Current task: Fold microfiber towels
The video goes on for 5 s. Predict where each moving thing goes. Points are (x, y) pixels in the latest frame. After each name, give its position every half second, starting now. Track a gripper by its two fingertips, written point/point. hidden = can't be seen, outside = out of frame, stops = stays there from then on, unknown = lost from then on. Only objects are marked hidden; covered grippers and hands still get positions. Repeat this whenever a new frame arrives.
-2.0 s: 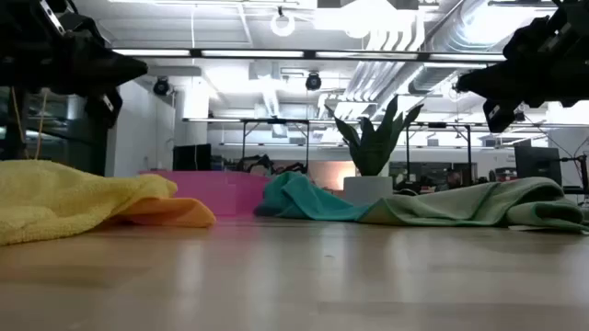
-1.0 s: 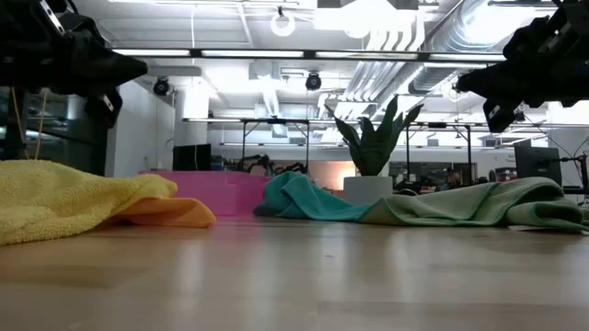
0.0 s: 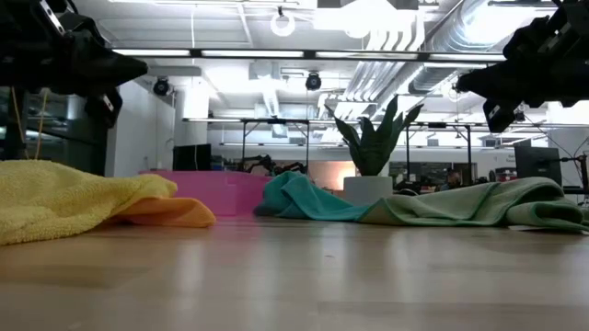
yellow microfiber towel: (51, 200) (51, 200) (51, 200) (51, 200) (51, 200) (51, 200) (51, 200) (51, 200) (49, 195) (87, 163) (184, 139)
robot's left gripper: (148, 51)/(148, 51) (148, 51)/(148, 51) (148, 51)/(148, 51) (148, 51)/(148, 51) (156, 19)/(156, 19) outside (15, 13)/outside outside outside (124, 47)/(123, 47) (230, 6)/(230, 6)
robot's right gripper: (459, 84)/(458, 84) (459, 84)/(458, 84) (459, 84)/(459, 84) (459, 84)/(459, 84) (459, 84)/(459, 84) (459, 84)/(459, 84) (459, 84)/(459, 84) (459, 84)/(459, 84) (458, 84)/(458, 84) (458, 86)/(458, 86) (457, 71)/(457, 71)

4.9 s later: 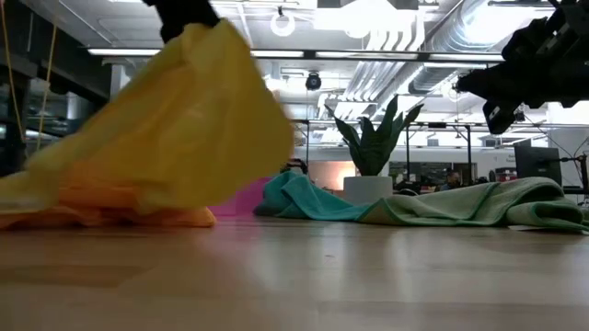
yellow microfiber towel: (179, 137) (200, 146) (200, 147) (200, 147) (200, 147) (200, 147) (200, 147) (209, 144) (215, 141) (235, 205) (221, 200)
robot's left gripper: (221, 6)/(221, 6) (235, 15)/(235, 15) (235, 17)/(235, 17) (235, 16)/(235, 16) (235, 17)/(235, 17) (235, 17)/(235, 17) (236, 17)/(236, 17) (246, 13)/(246, 13) (245, 14)/(246, 12) (225, 62)/(225, 40) (215, 53)/(212, 30)
robot's right gripper: (458, 84)/(458, 84) (452, 41)/(452, 41) outside (369, 56)/(369, 69) (325, 113)/(331, 135) (308, 105)/(315, 131) (293, 107)/(307, 130) (301, 126)/(318, 145) (327, 131)/(327, 131) (329, 123)/(329, 123) (294, 106)/(295, 106)

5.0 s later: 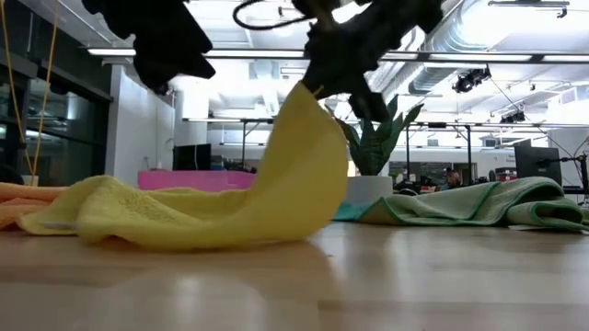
yellow microfiber towel: (221, 200) (219, 198) (204, 200) (204, 197) (223, 199) (228, 200) (226, 199) (220, 198) (195, 162) (192, 187) (192, 197)
robot's left gripper: (215, 53)/(212, 30) (265, 94)/(267, 82) (264, 203)/(264, 203) (210, 177)/(210, 177) (235, 144)/(235, 144) (262, 131)/(251, 127) (246, 191)/(226, 195) (203, 192)/(202, 192) (160, 2)/(159, 2) (208, 153)/(208, 153) (225, 178)/(226, 176)
robot's right gripper: (294, 106)/(295, 106) (292, 115)/(292, 115) (293, 115)/(293, 115) (363, 152)/(363, 152) (407, 185)/(407, 185) (399, 183)/(399, 183) (396, 181)/(396, 181) (389, 177)/(389, 177) (382, 129)/(382, 129) (367, 139)/(367, 139) (362, 144)/(362, 144)

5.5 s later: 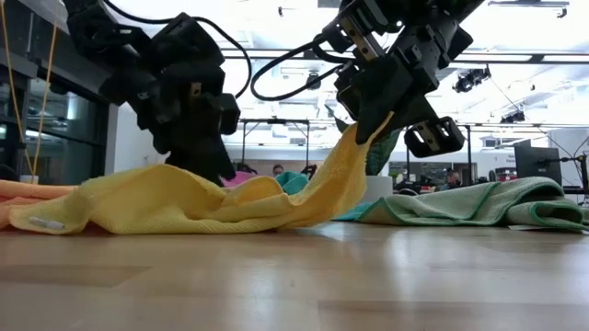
yellow microfiber towel: (191, 200) (190, 200) (190, 200) (190, 200) (190, 200) (190, 200) (190, 200) (190, 200) (190, 200) (191, 199) (196, 180)
robot's left gripper: (225, 177)/(231, 157) (227, 96)/(220, 71) (251, 126)/(249, 122) (256, 155)/(262, 158) (238, 158)/(245, 163) (239, 159)/(242, 161) (245, 152)/(251, 151) (234, 158)/(232, 157) (239, 146)/(251, 146) (230, 162)/(241, 168) (224, 129)/(224, 129)
robot's right gripper: (362, 144)/(362, 144) (356, 145)/(356, 145) (355, 145)/(355, 145) (353, 147)/(353, 147) stops

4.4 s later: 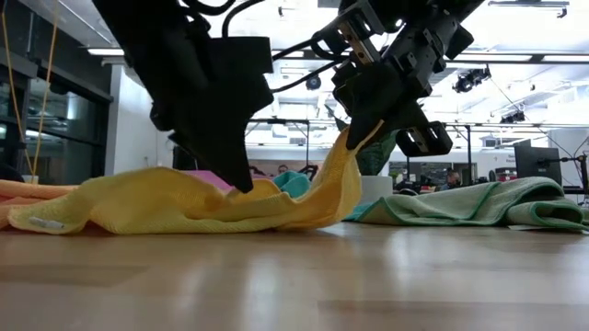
yellow microfiber towel: (190, 200) (195, 195) (197, 118) (238, 93) (263, 83) (278, 108) (291, 143) (281, 184) (275, 211) (261, 216) (257, 218)
robot's left gripper: (234, 163)/(245, 168) (231, 152)/(231, 152) (196, 2)/(196, 2) outside outside outside outside outside (98, 119)/(98, 119) (61, 131)/(61, 131) (66, 128)/(66, 128)
robot's right gripper: (352, 150)/(352, 150) (352, 150)/(352, 150) (346, 38)/(346, 38) outside outside outside outside (505, 110)/(505, 110) (465, 151)/(465, 151) (456, 154)/(456, 154) (458, 176)/(458, 176)

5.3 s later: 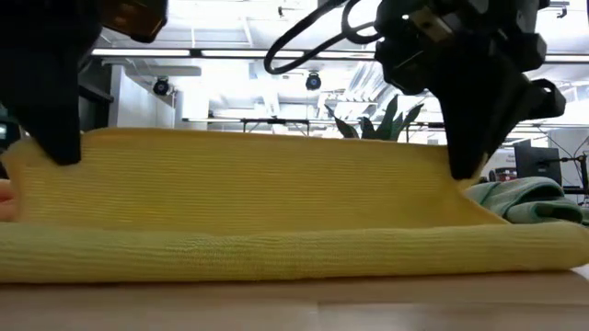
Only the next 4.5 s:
yellow microfiber towel: (262, 220) (261, 220) (265, 229) (268, 238) (271, 246) (271, 246) (271, 246) (268, 246) (270, 242) (437, 216)
robot's left gripper: (61, 126)/(61, 126) (54, 120)/(54, 120) (63, 124)/(64, 121) (42, 124)/(37, 122) outside outside outside outside outside outside
robot's right gripper: (464, 180)/(464, 180) (470, 180)/(470, 180) (468, 181)/(468, 181) (452, 174)/(472, 181) (527, 134)/(527, 141) (583, 110)/outside (482, 182)/(508, 207) (448, 230)/(481, 251) (440, 230)/(442, 230) (533, 149)/(533, 149)

